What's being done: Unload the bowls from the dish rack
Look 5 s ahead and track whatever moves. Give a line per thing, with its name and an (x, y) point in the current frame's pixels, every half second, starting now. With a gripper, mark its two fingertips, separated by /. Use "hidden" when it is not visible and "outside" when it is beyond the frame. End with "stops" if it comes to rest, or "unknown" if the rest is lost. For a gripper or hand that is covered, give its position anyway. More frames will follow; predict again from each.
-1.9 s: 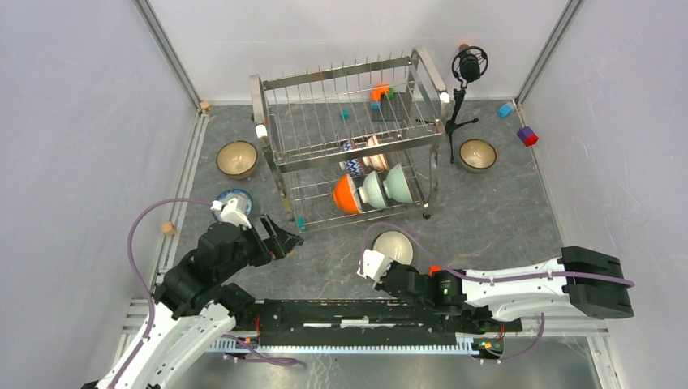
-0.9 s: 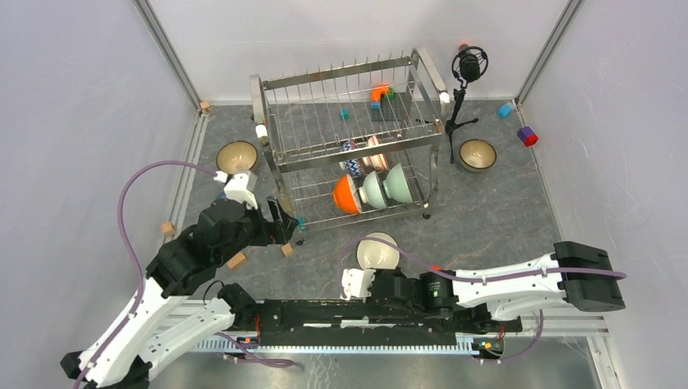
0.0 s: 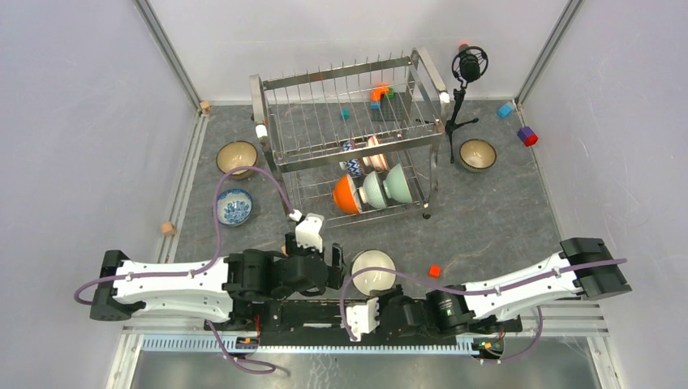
dark teal bowl with cream interior: (373, 272) (375, 281) (374, 282) (371, 283) (364, 286) (357, 281) (352, 277) (351, 273) (351, 270) stops
robot's left gripper: (316, 258)/(346, 266) (329, 266)/(358, 274) (336, 269)/(359, 277) (347, 276)/(353, 278) (344, 278)/(344, 278) (337, 274)/(337, 274) (339, 276)/(339, 276) (337, 276)/(337, 276) (337, 276)/(337, 276) (336, 277)/(336, 277) (332, 274)/(332, 274)
robot's right gripper: (371, 293)/(371, 292) (376, 301)/(376, 300) (374, 301)/(374, 300) (371, 302)/(371, 301) (367, 321)/(362, 293) (352, 286)/(372, 257) (360, 258)/(379, 245) (362, 260)/(382, 248) (362, 263)/(380, 251) (363, 264)/(386, 250) (379, 251)/(379, 251)

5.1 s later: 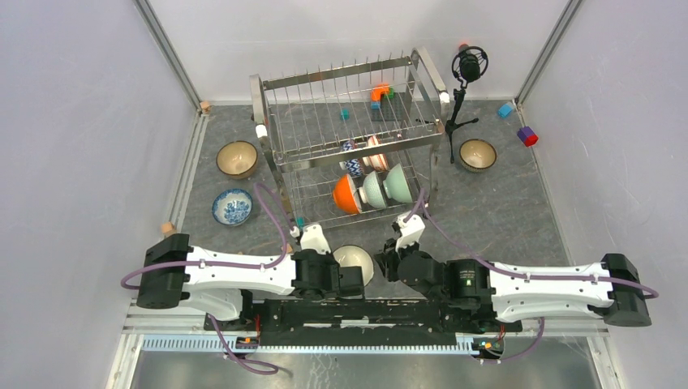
dark teal bowl with cream interior: (351, 267) (350, 265) (348, 266) (352, 263) (392, 243) (433, 223) (474, 202) (487, 192) (498, 183) (505, 178) (507, 178)
robot's left gripper: (332, 273)/(332, 273) (331, 273)/(331, 273) (328, 273)/(328, 273) (335, 272)/(335, 272) (330, 273)/(358, 265) (325, 265)/(356, 266) (323, 265)/(352, 266) (323, 264)/(350, 265) (327, 263)/(354, 263) stops
robot's right gripper: (374, 254)/(379, 252) (368, 261)/(373, 258) (364, 262)/(370, 259) (370, 255)/(370, 255) (382, 259)/(382, 259) (434, 226)/(434, 226) (495, 210)/(495, 210) (518, 203)/(518, 203) (520, 199)/(520, 199) (520, 192)/(524, 197) (521, 162)/(537, 177)

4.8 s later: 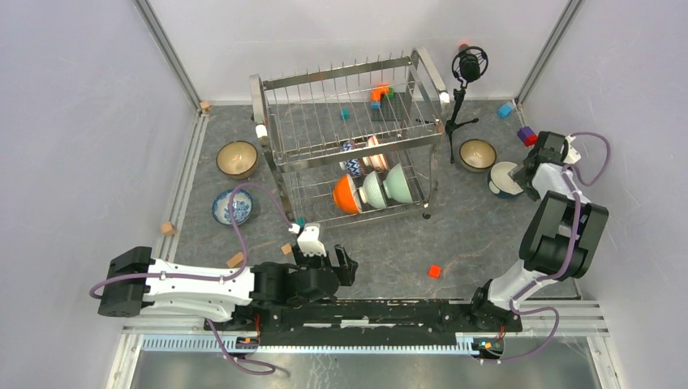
robot's left gripper: (327, 262)/(355, 262) (321, 258)/(349, 258) (311, 251)/(339, 251) (304, 252)/(332, 251) (300, 253)/(328, 252) (293, 256)/(320, 254) (292, 258)/(318, 256) stops
robot's right gripper: (519, 181)/(532, 194) (479, 142)/(497, 153) (427, 204)/(442, 199) (384, 235)/(395, 221) (363, 223)/(374, 212) (346, 208)/(355, 200) (345, 212)/(355, 204) (341, 209)/(355, 198) (346, 208)/(360, 198) (346, 209)/(352, 205) (344, 203)/(346, 202)

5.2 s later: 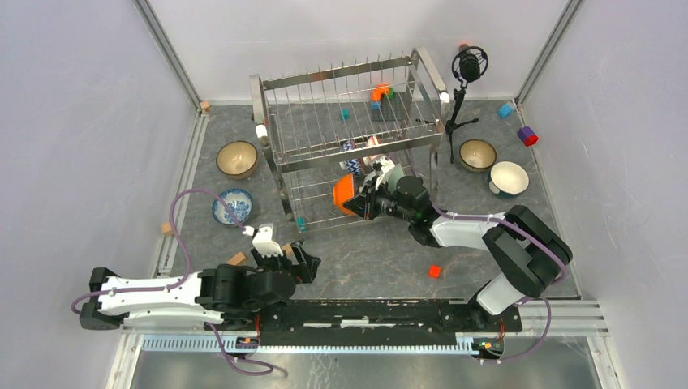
orange bowl with white interior: (347, 196) (350, 201) (354, 205) (375, 228) (382, 255) (378, 270) (376, 287) (376, 288) (380, 290) (368, 282) (357, 275)
robot's left gripper: (291, 261)/(318, 258) (292, 261)/(318, 258) (292, 258)/(318, 255) (291, 250)/(315, 245) (317, 256)/(345, 259) (326, 259)/(354, 267) (344, 270)/(364, 281) (349, 280)/(359, 286) (359, 282)/(359, 282) (350, 277)/(350, 277) (329, 267)/(329, 267)
robot's right gripper: (344, 204)/(346, 202) (341, 204)/(342, 203) (351, 215)/(351, 214) (370, 246)/(370, 245) (373, 277)/(373, 275) (374, 295)/(374, 294) (376, 307)/(376, 306) (376, 308)/(376, 307) (375, 311)/(374, 308) (364, 336)/(360, 303) (352, 295)/(371, 261)

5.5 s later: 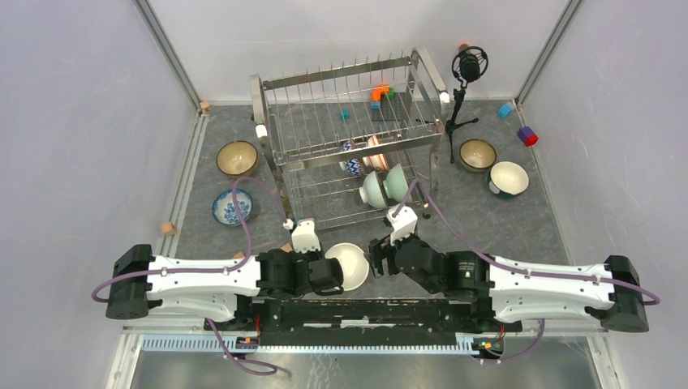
orange bowl with white interior: (346, 267) (347, 267) (346, 267) (351, 269) (370, 264) (420, 228) (465, 216) (486, 217) (503, 213) (509, 213) (509, 214)
robot's left gripper: (325, 268)/(325, 268) (326, 273)/(326, 273) (328, 274)/(328, 274) (329, 274)/(330, 274) (323, 273)/(352, 266) (320, 264)/(346, 262) (324, 263)/(352, 262) (332, 263)/(359, 262) (335, 267)/(362, 266) stops
robot's right gripper: (366, 252)/(389, 239) (363, 256)/(375, 249) (362, 261)/(369, 257) (364, 256)/(364, 256) (385, 256)/(385, 256) (453, 216)/(453, 216) (497, 225)/(497, 225) (501, 229)/(501, 229) (519, 232)/(519, 232) (518, 228)/(522, 234) (514, 223)/(528, 242)

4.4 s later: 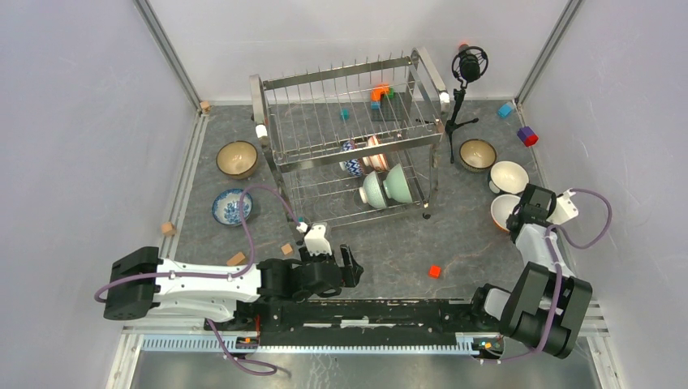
robot's left gripper: (334, 269)/(361, 268) (333, 270)/(360, 270) (336, 272)/(364, 273) (337, 265)/(364, 267) (333, 251)/(360, 256) (318, 245)/(344, 249) (310, 247)/(336, 251) (304, 249)/(328, 253) stops
robot's right gripper: (519, 228)/(523, 233) (514, 223)/(527, 241) (519, 196)/(541, 220) (479, 157)/(505, 174) (420, 211)/(440, 209) (383, 232)/(402, 219) (375, 209)/(396, 196) (375, 202)/(392, 190) (393, 185)/(408, 179) (403, 190)/(417, 187) (401, 191)/(414, 187)

